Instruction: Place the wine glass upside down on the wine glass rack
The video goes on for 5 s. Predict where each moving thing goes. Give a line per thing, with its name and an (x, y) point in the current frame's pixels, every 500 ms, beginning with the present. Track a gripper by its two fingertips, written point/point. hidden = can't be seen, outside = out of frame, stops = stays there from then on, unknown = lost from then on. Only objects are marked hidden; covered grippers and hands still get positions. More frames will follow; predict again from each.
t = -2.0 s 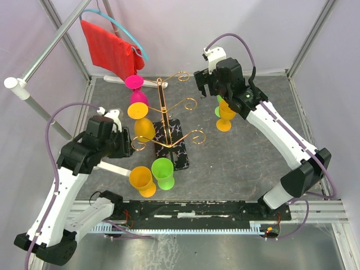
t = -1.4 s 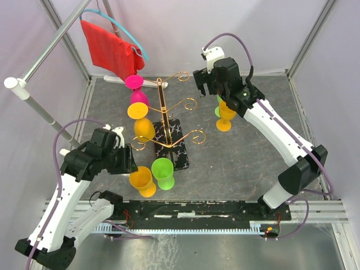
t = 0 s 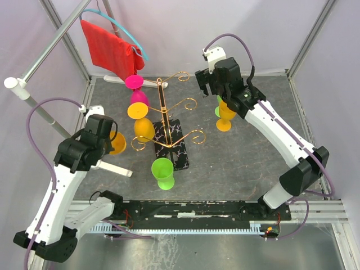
orange wine glass: (115, 143) (109, 95) (137, 70) (154, 66) (158, 69) (159, 72) (163, 74) (164, 73) (164, 72) (163, 74) (174, 70)
robot's left gripper: (103, 145)/(103, 145) (93, 101)/(93, 101) (120, 78)/(120, 78) (140, 72)/(140, 72) (142, 74)/(142, 74) (145, 79)/(145, 79) (147, 81)/(147, 81) (148, 79)/(148, 79) (149, 80)/(149, 80) (149, 80)/(149, 80) (140, 85)/(159, 94)
robot's right gripper: (205, 84)/(225, 76) (201, 80)/(223, 74) (189, 73)/(208, 71) (181, 64)/(197, 61) (181, 68)/(199, 58) (181, 55)/(189, 58) (173, 55)/(176, 62) (169, 57)/(171, 61) (167, 56)/(169, 59) (168, 56)/(169, 56) (173, 52)/(173, 52)

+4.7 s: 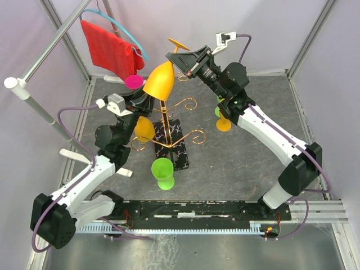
orange wine glass: (163, 75) (184, 65) (203, 71) (204, 87) (195, 92) (187, 97) (183, 95) (179, 92) (178, 90) (181, 87) (185, 87)
robot's left gripper: (149, 82)/(156, 85) (137, 87)/(157, 95) (131, 74)/(152, 76) (133, 77)/(155, 80) (133, 77)/(155, 80) (133, 79)/(155, 82) stops
robot's right gripper: (169, 55)/(169, 55) (189, 46)/(189, 46) (216, 55)/(216, 55) (202, 76)/(202, 76) (194, 81)/(194, 81) (182, 90)/(182, 90) (181, 86)/(181, 86) (177, 85)/(177, 85) (175, 81)/(175, 81) (178, 78)/(178, 78) (184, 77)/(184, 77)

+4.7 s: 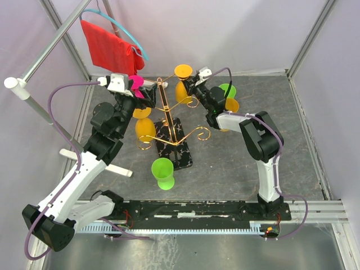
robot's left gripper: (134, 80)/(156, 83) (134, 80)/(156, 83) (134, 80)/(156, 84) (135, 82)/(157, 85) (135, 82)/(157, 86) (134, 81)/(156, 85) (149, 68)/(170, 74) (172, 58)/(190, 68) (174, 64)/(191, 74) (170, 66)/(188, 75) (167, 66)/(186, 76)
robot's right gripper: (182, 76)/(182, 76) (186, 79)/(186, 79) (183, 81)/(183, 81) (180, 83)/(181, 83) (182, 89)/(187, 85) (190, 92)/(198, 87) (202, 92)/(218, 86) (231, 90)/(251, 90) (237, 102)/(254, 104) (234, 105)/(250, 106) (234, 105)/(250, 106)

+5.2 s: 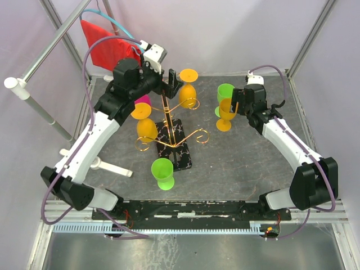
green wine glass: (163, 173) (163, 173) (163, 173) (163, 173) (163, 173) (163, 173) (163, 173) (163, 173) (163, 173) (169, 174) (182, 176)
robot's left gripper: (165, 72)/(183, 83) (169, 108)/(179, 126) (174, 139)/(180, 160) (175, 144)/(182, 165) (169, 142)/(176, 164) (168, 156)/(173, 176) (167, 163)/(171, 179) (169, 169)/(173, 185) (170, 169)/(173, 179) (173, 177)/(173, 177) (186, 178)/(186, 178)

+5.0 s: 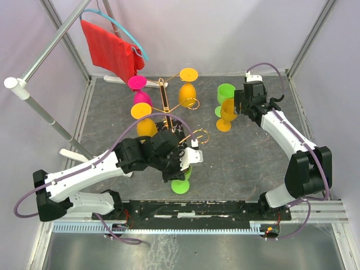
green wine glass: (181, 176) (205, 172) (219, 141) (231, 90) (218, 64) (218, 58) (217, 54) (216, 52) (213, 51) stops
robot's left gripper: (184, 179)/(184, 179) (204, 176)/(204, 176) (222, 160)/(222, 160) (229, 100)/(229, 100) (218, 69)/(218, 69) (216, 71)/(216, 71) (213, 69)/(213, 69) (212, 68)/(212, 68) (211, 67)/(211, 67) (209, 68)/(210, 69) (202, 69)/(215, 91)
robot's right gripper: (240, 108)/(257, 108) (238, 104)/(255, 104) (247, 94)/(266, 96) (277, 88)/(299, 95) (258, 68)/(275, 77) (241, 56)/(244, 66) (237, 50)/(235, 59) (228, 43)/(226, 50) (223, 42)/(221, 46) (222, 41)/(221, 43) (223, 36)/(223, 37)

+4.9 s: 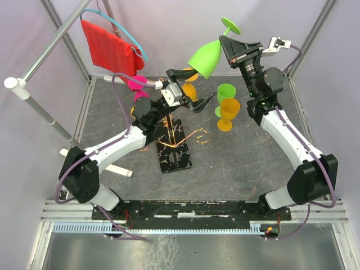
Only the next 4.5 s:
green wine glass: (211, 53) (221, 67) (219, 98) (212, 112) (205, 122) (198, 123) (193, 119) (191, 115) (194, 115) (196, 118)
robot's left gripper: (203, 69)/(216, 91) (192, 62)/(208, 83) (168, 32)/(191, 49) (161, 36)/(185, 51) (159, 38)/(183, 52) (157, 38)/(181, 51) (158, 40)/(181, 53) (157, 40)/(180, 52) (155, 41)/(178, 53) (154, 43)/(177, 55)
robot's right gripper: (222, 36)/(222, 37) (240, 43)/(241, 43) (220, 86)/(221, 86) (211, 103)/(212, 102) (202, 115)/(203, 114) (195, 116)/(195, 115) (188, 113)/(188, 112) (190, 105)/(191, 104) (194, 106)/(195, 106) (195, 114)/(198, 111)

